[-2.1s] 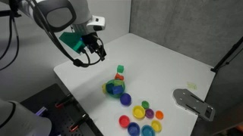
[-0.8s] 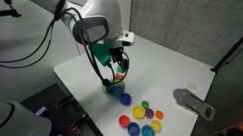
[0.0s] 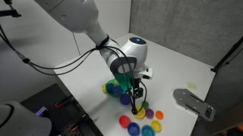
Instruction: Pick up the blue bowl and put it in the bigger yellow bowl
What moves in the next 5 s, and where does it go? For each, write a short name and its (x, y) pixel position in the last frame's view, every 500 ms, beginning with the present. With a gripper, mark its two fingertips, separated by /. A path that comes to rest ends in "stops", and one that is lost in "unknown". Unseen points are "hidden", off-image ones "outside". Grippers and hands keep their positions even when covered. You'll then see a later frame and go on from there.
gripper: (136, 97)/(129, 87) (141, 106)/(134, 96) (141, 110)/(135, 100) (139, 112)/(135, 104) (137, 108)/(137, 106) (140, 105)/(139, 103) (139, 108)/(137, 106) (145, 112)/(140, 103) (153, 124)/(147, 110) (151, 134)/(145, 118) (150, 133)/(145, 117)

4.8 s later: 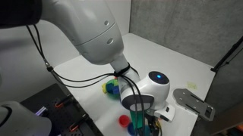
teal blue bowl: (148, 131) (148, 131) hidden hidden hidden (152, 131) (151, 125) (149, 116) (145, 114) (142, 111) (141, 111)
gripper: (151, 134)/(145, 117) (149, 134)/(144, 119) outside/(147, 124) outside/(147, 123) (148, 134)/(146, 125) (148, 130)/(147, 128) (149, 119)/(149, 117) (145, 110)/(144, 108) (140, 106)/(140, 105) (139, 105)/(138, 104) (139, 106)/(137, 103)

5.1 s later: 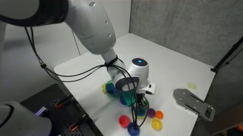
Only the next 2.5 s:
gripper: (139, 107)/(136, 102) (142, 109)/(135, 99) (140, 99)/(133, 89) (131, 86)/(123, 75) (116, 66)/(106, 57) unknown

